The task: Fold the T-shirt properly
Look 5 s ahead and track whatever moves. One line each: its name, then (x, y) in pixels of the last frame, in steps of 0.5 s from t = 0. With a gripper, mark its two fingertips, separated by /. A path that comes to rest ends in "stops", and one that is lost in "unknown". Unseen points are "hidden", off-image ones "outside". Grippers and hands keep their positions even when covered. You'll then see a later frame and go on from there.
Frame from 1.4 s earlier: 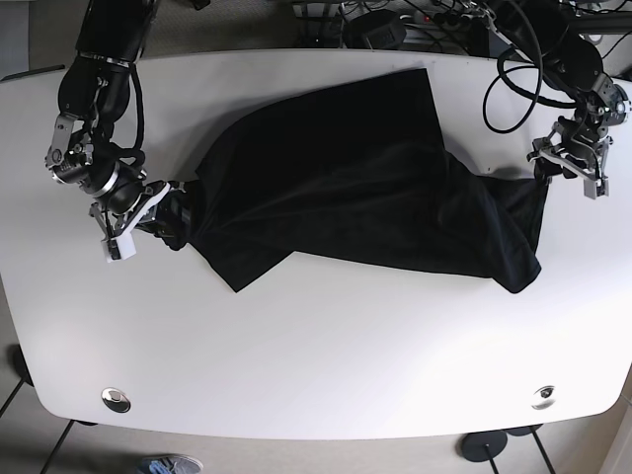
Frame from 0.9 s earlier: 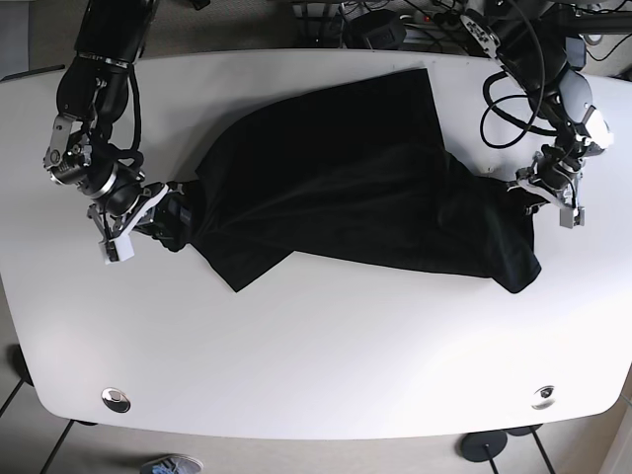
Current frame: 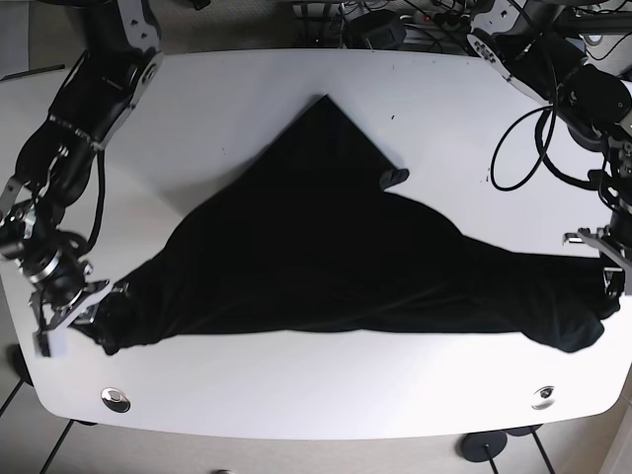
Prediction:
black T-shirt: (331, 252) (336, 238) (342, 224) (348, 209) (352, 209) (353, 208) (353, 209) (354, 215) (327, 239) (300, 270) (333, 282)
robot's left gripper: (617, 302)/(614, 302) (619, 353)/(616, 353) (580, 222)/(579, 222) (575, 206)/(573, 206) (574, 208)/(573, 208) (574, 207)/(573, 207) (570, 208)/(568, 208) (574, 213)/(573, 213) (563, 248)/(561, 247) (558, 410)/(556, 410) (535, 317)/(533, 316)
robot's right gripper: (111, 341)/(108, 341) (98, 402)/(95, 402) (142, 220)/(139, 220) (149, 205)/(146, 205) (222, 249)/(177, 251) (249, 263)/(214, 261) (253, 256)/(250, 255) (213, 267)/(211, 268) (148, 292)/(146, 292) outside (71, 348)/(69, 347)

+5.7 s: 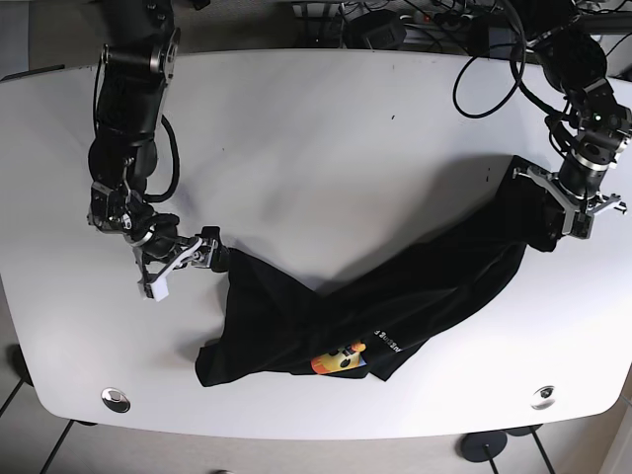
black T-shirt: (380, 299) (380, 299) (367, 300) (314, 240) (341, 219) (381, 264) (422, 308) (458, 335) (476, 293) (488, 262) (496, 239)
robot's left gripper: (555, 247)/(553, 246) (547, 233)/(545, 232) (546, 236)/(544, 235) (519, 201)/(517, 200) (547, 210)/(545, 210) (537, 355)/(536, 354) outside (627, 392)/(624, 392) (588, 173)/(586, 173) (621, 92)/(619, 92) outside
robot's right gripper: (223, 267)/(184, 263) (280, 296)/(243, 290) (223, 284)/(221, 284) (132, 174)/(130, 174) (146, 191)/(145, 191) (140, 356)/(139, 356) outside (135, 400)/(133, 400) (256, 293)/(209, 297) (310, 259)/(262, 270) (361, 260)/(316, 270)

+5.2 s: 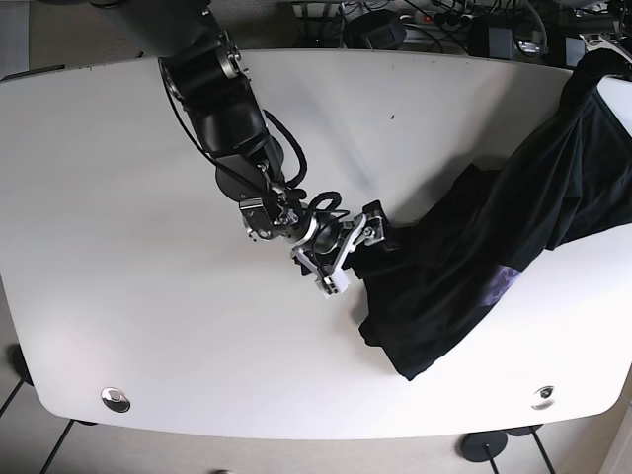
black T-shirt: (499, 229) (485, 229) (441, 231) (313, 252) (322, 311) (330, 370) (334, 387) (333, 327) (339, 232) (333, 266) (344, 374)
robot's left gripper: outside outside (597, 156)/(595, 156) (540, 210)/(539, 209) (516, 345)/(514, 344) outside outside (568, 316)/(566, 315) (567, 178)/(565, 177) (510, 325)/(508, 324) outside
robot's right gripper: (390, 244)/(345, 260) (376, 246)/(368, 249) (280, 237)/(277, 237) (151, 148)/(149, 148) (154, 290)/(151, 291) (152, 447)/(149, 448) outside (106, 279)/(103, 280) (126, 147)/(124, 147) (136, 269)/(133, 270) (114, 472)/(111, 472)

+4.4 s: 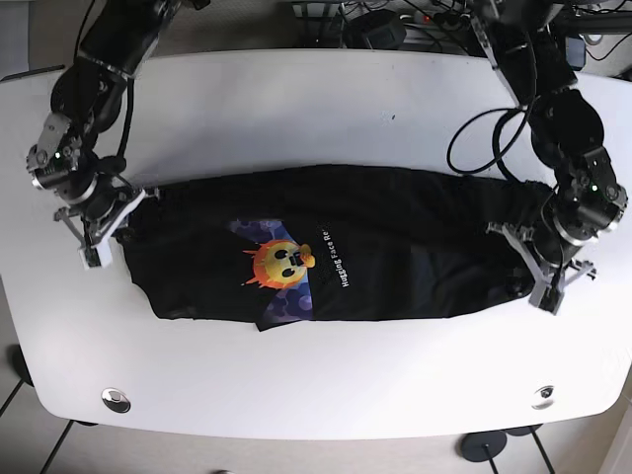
black T-shirt: (331, 245) (341, 352) (335, 365) (316, 316) (342, 237) (354, 207) (355, 202) (355, 202) (357, 202) (344, 184) (339, 178)
robot's left gripper: (516, 287)/(515, 286) outside outside (569, 307)/(567, 306) (572, 154)/(571, 154) (577, 116)/(564, 115) (593, 162)/(567, 161) (585, 168)/(560, 164) (589, 161)/(564, 158) (612, 186)/(585, 186) (600, 193)/(573, 190)
robot's right gripper: (131, 230)/(129, 230) (126, 418)/(123, 419) outside (92, 255)/(89, 256) (111, 141)/(108, 141) (134, 119)/(116, 123) (168, 229)/(120, 239) (212, 311)/(175, 311) (225, 300)/(191, 296) (186, 251)/(183, 251) (187, 231)/(144, 235)

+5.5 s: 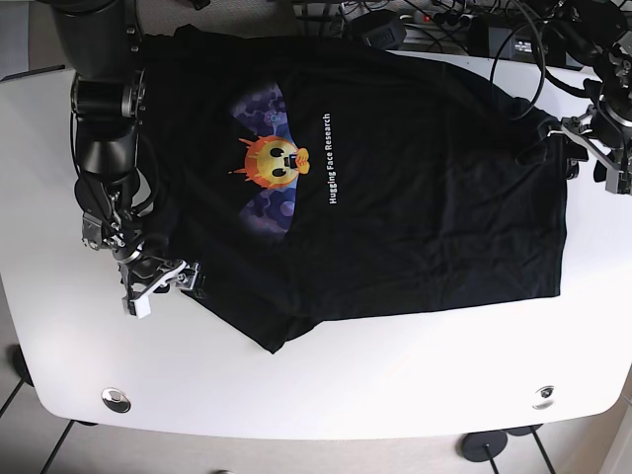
robot's left gripper: (599, 186)/(572, 183) (595, 181)/(569, 179) (594, 179)/(568, 177) (594, 180)/(568, 178) (592, 173)/(567, 171) (592, 174)/(567, 172) (587, 166)/(563, 165) (588, 169)/(563, 167) (589, 173)/(564, 172) (589, 173)/(564, 172) (596, 176)/(571, 174)
robot's right gripper: (205, 292)/(166, 286) (203, 295)/(200, 295) (205, 365)/(193, 365) (188, 295)/(160, 286) (206, 293)/(202, 291) (211, 334)/(209, 333) (238, 389)/(211, 387) (158, 312)/(119, 299) (156, 255)/(129, 245) (173, 246)/(128, 238) (181, 273)/(141, 261)

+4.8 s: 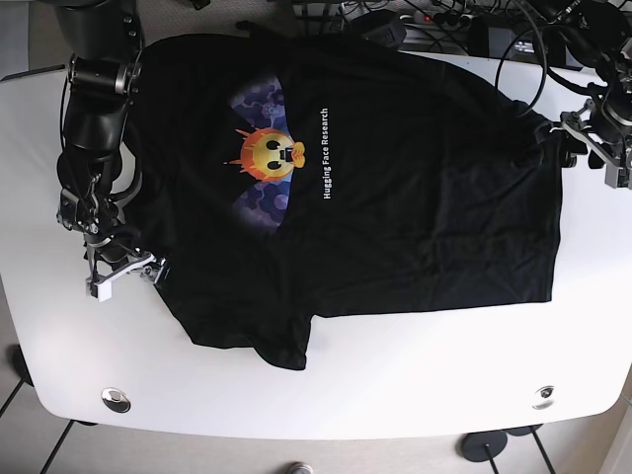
black T-shirt: (330, 180) (330, 180) (330, 180) (329, 180) (325, 184) (309, 246) (303, 422) (314, 335) (324, 249) (332, 218) (336, 205)
robot's left gripper: (594, 173)/(569, 172) (617, 211)/(586, 214) (582, 234)/(554, 250) (531, 256)/(512, 261) (540, 270)/(539, 270) (544, 374)/(543, 374) outside (565, 314)/(565, 314) (543, 190)/(543, 190) (567, 149)/(566, 149) (611, 141)/(582, 137)
robot's right gripper: (167, 283)/(128, 268) (165, 258)/(163, 257) (165, 259)/(164, 258) (159, 260)/(157, 260) (153, 264)/(151, 264) (122, 356)/(120, 355) outside (113, 285)/(111, 285) (128, 171)/(126, 171) (127, 132)/(120, 131) (115, 118)/(84, 119)

